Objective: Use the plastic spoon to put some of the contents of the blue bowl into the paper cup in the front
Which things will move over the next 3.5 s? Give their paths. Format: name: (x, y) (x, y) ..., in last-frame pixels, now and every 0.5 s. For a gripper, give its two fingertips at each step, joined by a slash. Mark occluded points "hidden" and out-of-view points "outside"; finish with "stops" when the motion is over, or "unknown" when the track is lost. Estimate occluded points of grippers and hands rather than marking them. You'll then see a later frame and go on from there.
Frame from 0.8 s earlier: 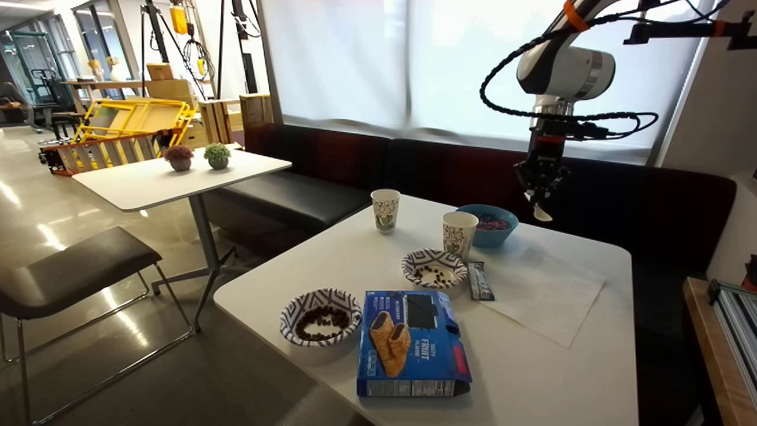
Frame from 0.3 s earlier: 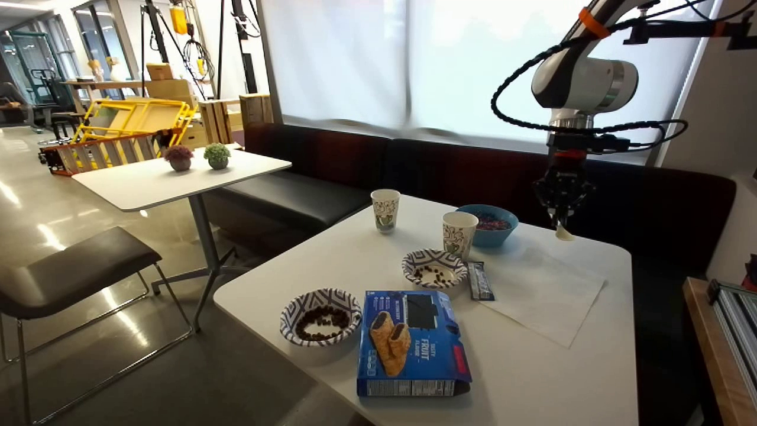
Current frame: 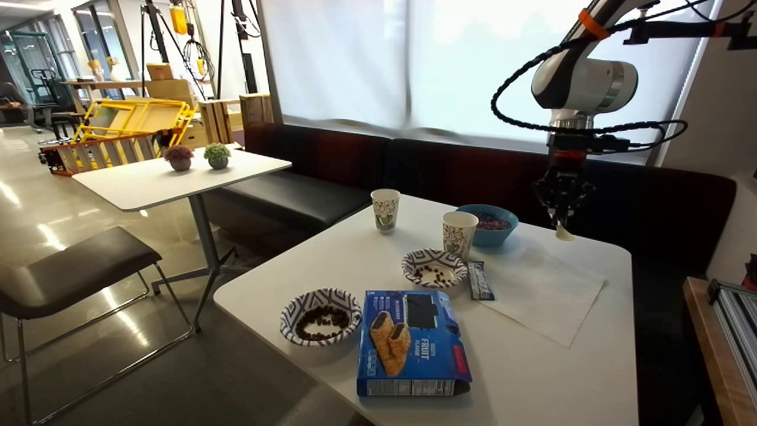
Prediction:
white plastic spoon: (561, 227) (565, 237) (563, 252) (560, 267) (557, 281) (554, 288) stops
gripper: (563, 227)/(557, 226) (565, 234)/(559, 233) (573, 256)/(566, 255) (564, 269)/(558, 268) (559, 278)/(553, 277) (570, 267)/(543, 263) (589, 227)/(558, 226) (588, 203)/(561, 204)

